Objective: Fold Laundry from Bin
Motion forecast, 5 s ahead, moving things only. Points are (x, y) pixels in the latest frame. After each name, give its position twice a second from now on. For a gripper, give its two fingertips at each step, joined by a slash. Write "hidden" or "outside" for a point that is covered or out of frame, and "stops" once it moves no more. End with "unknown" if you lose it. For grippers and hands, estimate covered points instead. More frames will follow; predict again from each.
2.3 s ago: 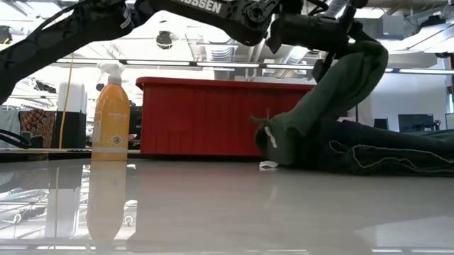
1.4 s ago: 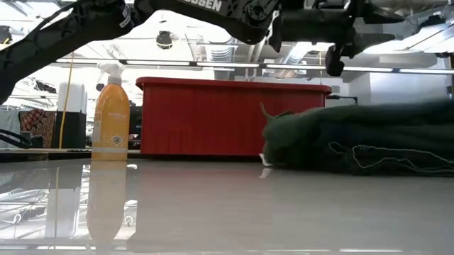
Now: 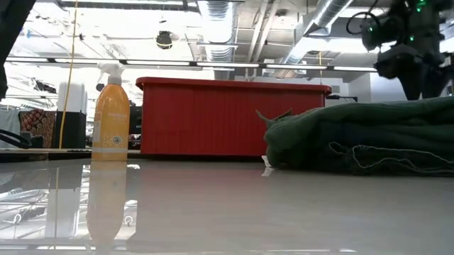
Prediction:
left gripper: outside outside outside outside outside outside outside (207, 51)/(204, 53) (205, 64)/(201, 65) (207, 47)/(204, 49) (205, 24)/(201, 27)
right gripper: (413, 106)/(429, 106) (397, 127)/(419, 127) (394, 128)/(401, 128) (403, 91)/(407, 91) (387, 79)/(391, 79) (362, 71)/(366, 72) (297, 75)/(305, 79) (254, 91)/(265, 95) (247, 107)/(257, 110) (250, 78)/(255, 80) (255, 40)/(260, 43)

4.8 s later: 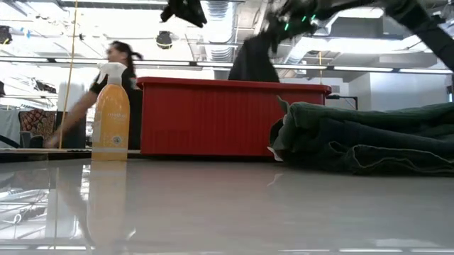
dark gray shorts: (253, 86) (245, 39) (351, 71) (259, 117) (255, 121) (251, 123) (249, 121) (246, 118) (234, 119) (216, 123) (208, 124)
left gripper: (205, 24)/(201, 27) outside outside outside outside (183, 12)/(181, 18) (179, 9)/(175, 14) (174, 7)/(170, 11) (169, 11)/(165, 15) (165, 20)/(162, 24) (164, 25)/(161, 28)
right gripper: (255, 40)/(260, 43) outside outside outside outside outside outside outside outside (394, 21)/(411, 74) (372, 37)/(387, 97)

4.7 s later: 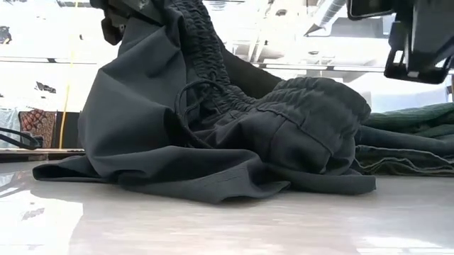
dark gray shorts: (209, 124) (207, 124) (206, 120) (206, 115) (199, 98) (192, 78) (203, 86) (219, 101) (227, 112) (223, 117) (223, 117)
left gripper: (164, 24)/(160, 27) (165, 26)/(161, 29) (164, 24)/(161, 27) (162, 20)/(159, 23) outside outside outside outside (204, 13)/(201, 17) (208, 16)/(202, 23) (218, 6)/(200, 28)
right gripper: (394, 21)/(411, 74) (357, 48)/(371, 111) (317, 42)/(327, 89) (276, 16)/(281, 28) outside outside outside outside (235, 6)/(237, 12) (237, 17)/(238, 24) (236, 16)/(237, 23)

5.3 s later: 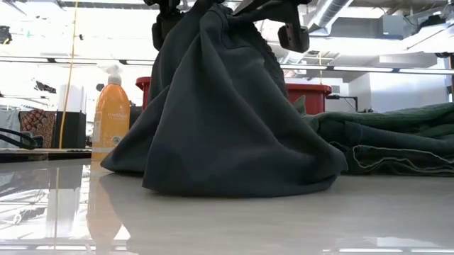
dark gray shorts: (223, 115) (223, 114) (223, 111) (215, 90) (213, 59) (201, 47) (181, 50) (197, 58) (213, 66) (203, 79) (188, 89)
left gripper: (221, 1)/(200, 30) (227, 22)/(206, 40) (222, 32)/(214, 37) outside outside outside outside outside outside outside outside
right gripper: (232, 14)/(233, 21) (222, 5)/(225, 11) (223, 1)/(229, 9) outside outside outside outside outside outside outside outside

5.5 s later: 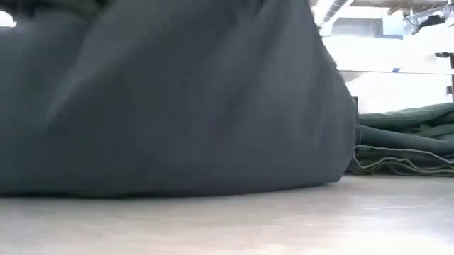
dark gray shorts: (174, 99) (183, 121) (196, 130) (212, 135) (215, 137) (225, 138) (227, 142) (221, 144) (212, 145) (187, 147) (142, 147)
left gripper: (99, 18)/(94, 22) (122, 76)/(115, 79) (131, 90)/(113, 105) (129, 78)/(121, 100) (171, 90)/(161, 105) (174, 109)/(165, 115) (154, 123)/(147, 126) (178, 96)/(171, 97) (175, 109)/(167, 110) (138, 136)/(130, 137) (85, 125)/(76, 127)
right gripper: (254, 8)/(259, 11) (260, 77)/(265, 79) (264, 114)/(270, 116) (262, 117)/(268, 119) (261, 116)/(267, 118) (266, 110)/(272, 111) (278, 106)/(286, 111) (250, 89)/(261, 98) (230, 103)/(238, 109) (229, 129)/(236, 131) (214, 111)/(227, 115)

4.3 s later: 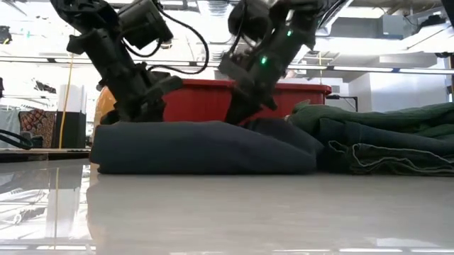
dark gray shorts: (206, 147) (160, 149) (131, 148) (128, 149) (127, 149) (126, 149) (124, 144) (209, 122) (293, 100) (377, 78) (381, 93)
left gripper: (157, 137)/(149, 138) (110, 135)/(101, 136) (88, 111)/(79, 114) (61, 93)/(55, 105) (50, 114)/(42, 128) (47, 138)/(37, 151) (53, 138)/(45, 144) (143, 115)/(136, 120) (233, 91)/(227, 97) (323, 67)/(318, 74) (327, 78)/(315, 92)
right gripper: (225, 126)/(231, 128) (234, 135)/(244, 135) (218, 88)/(229, 98) (226, 92)/(250, 109) (232, 120)/(259, 136) (234, 145)/(257, 158) (220, 144)/(228, 149) (277, 115)/(284, 119) (333, 86)/(340, 89) (390, 57)/(397, 59) (382, 63)/(392, 66)

